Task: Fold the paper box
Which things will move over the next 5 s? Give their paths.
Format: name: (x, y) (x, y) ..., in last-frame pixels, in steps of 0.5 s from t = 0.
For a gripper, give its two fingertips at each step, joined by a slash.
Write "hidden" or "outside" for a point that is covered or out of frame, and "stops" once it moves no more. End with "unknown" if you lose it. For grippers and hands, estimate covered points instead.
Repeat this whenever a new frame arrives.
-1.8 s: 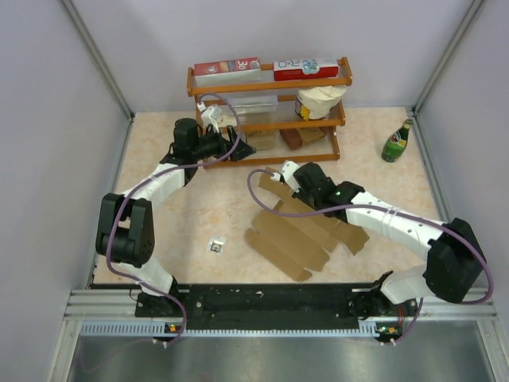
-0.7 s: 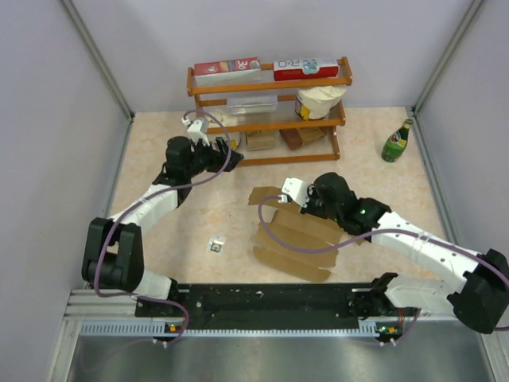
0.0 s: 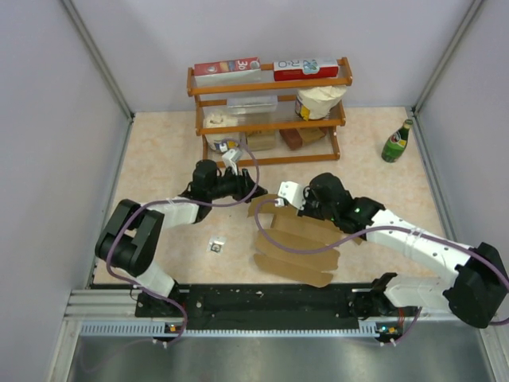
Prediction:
robot's left gripper: (260, 188)/(267, 191) (264, 193)/(269, 197) (268, 202)/(271, 206) (267, 204)/(270, 206) (255, 182)/(259, 183) (261, 178)/(265, 180) (267, 197)/(271, 200) (269, 206)/(274, 213) (270, 209)/(278, 221) (272, 210)/(281, 223) (276, 214)/(282, 228)

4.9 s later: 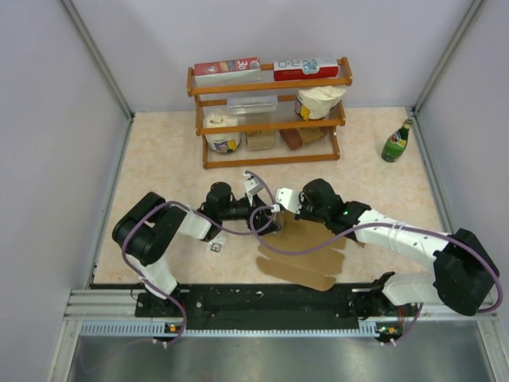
robot's left gripper: (275, 213)/(282, 227) (278, 214)/(283, 228) (279, 214)/(282, 224) (273, 212)/(279, 224) (271, 211)/(278, 223) (272, 207)/(280, 220) (272, 207)/(280, 220) (271, 210)/(283, 223) (270, 205)/(285, 218) (267, 204)/(285, 215) (269, 197)/(288, 207)

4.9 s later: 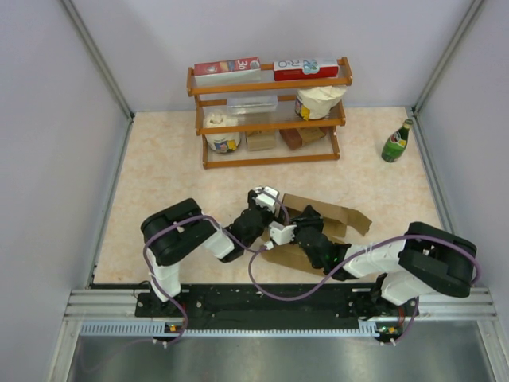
brown cardboard box blank: (309, 234) (309, 234) (307, 234) (302, 233) (296, 231) (291, 229) stops
robot's left gripper: (268, 198)/(287, 208) (273, 198)/(286, 204) (279, 200)/(284, 203) (278, 199)/(284, 202) (272, 203)/(279, 206) (264, 199)/(267, 200) (265, 197)/(265, 197) (261, 199)/(273, 204) (252, 202)/(266, 208) (247, 207)/(249, 208) (243, 212)/(243, 212)
robot's right gripper: (307, 210)/(308, 206) (306, 212)/(308, 207) (306, 212)/(308, 207) (304, 212)/(309, 199) (306, 192)/(321, 179) (311, 190)/(327, 179) (310, 192)/(326, 182) (310, 195)/(326, 185) (310, 195)/(326, 185) (309, 194)/(325, 186) (289, 180)/(289, 180)

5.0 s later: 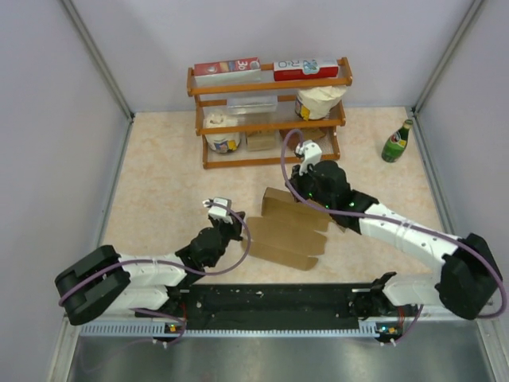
robot's left gripper: (243, 212)/(243, 212) (242, 214)/(242, 214) (241, 216)/(241, 216) (242, 217)/(242, 217) (241, 218)/(241, 218) (241, 198)/(241, 198) (276, 157)/(277, 157) (293, 173)/(294, 174) (289, 189)/(289, 189) (276, 191)/(276, 191) (272, 199)/(272, 199)
robot's right gripper: (287, 182)/(287, 182) (277, 195)/(277, 195) (276, 197)/(276, 197) (275, 201)/(275, 201) (275, 201)/(275, 201) (289, 184)/(294, 182) (335, 187)/(351, 189) (342, 204)/(347, 205) (334, 208)/(334, 208) (329, 211)/(329, 211) (324, 212)/(324, 212)

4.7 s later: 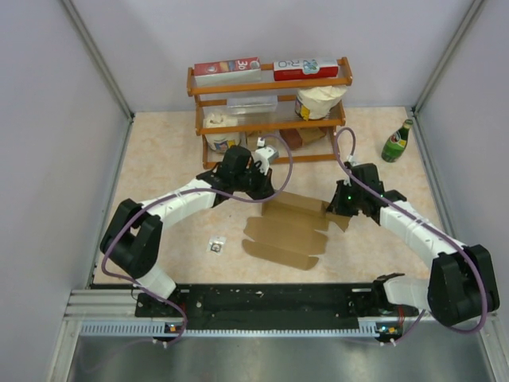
robot's left gripper: (275, 194)/(275, 194) (273, 199)/(273, 199) (272, 201)/(272, 201) (271, 202)/(271, 202) stops
robot's right gripper: (328, 210)/(328, 210) (322, 211)/(322, 211) (319, 213)/(319, 213) (315, 208)/(315, 208) (321, 200)/(322, 200) (335, 209)/(337, 210) (335, 207)/(335, 207) (328, 204)/(328, 204) (323, 207)/(323, 207) (319, 208)/(319, 208) (312, 207)/(312, 207)

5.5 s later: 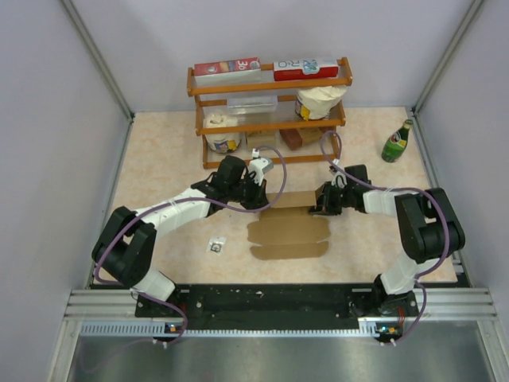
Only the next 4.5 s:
robot's left gripper: (270, 206)/(270, 206) (269, 206)/(269, 206) (269, 204)/(269, 204) (268, 197)/(268, 197) (255, 195)/(256, 196) (254, 184)/(265, 191) (263, 174)/(273, 180) (265, 174)/(272, 178) (261, 204)/(266, 206) (258, 208)/(262, 209)
robot's right gripper: (309, 212)/(309, 212) (314, 210)/(316, 210) (330, 198)/(334, 199) (332, 194)/(337, 196) (333, 192)/(339, 194) (335, 187)/(341, 189) (335, 187)/(342, 189) (339, 190)/(347, 192) (342, 184)/(352, 188) (334, 173)/(342, 175)

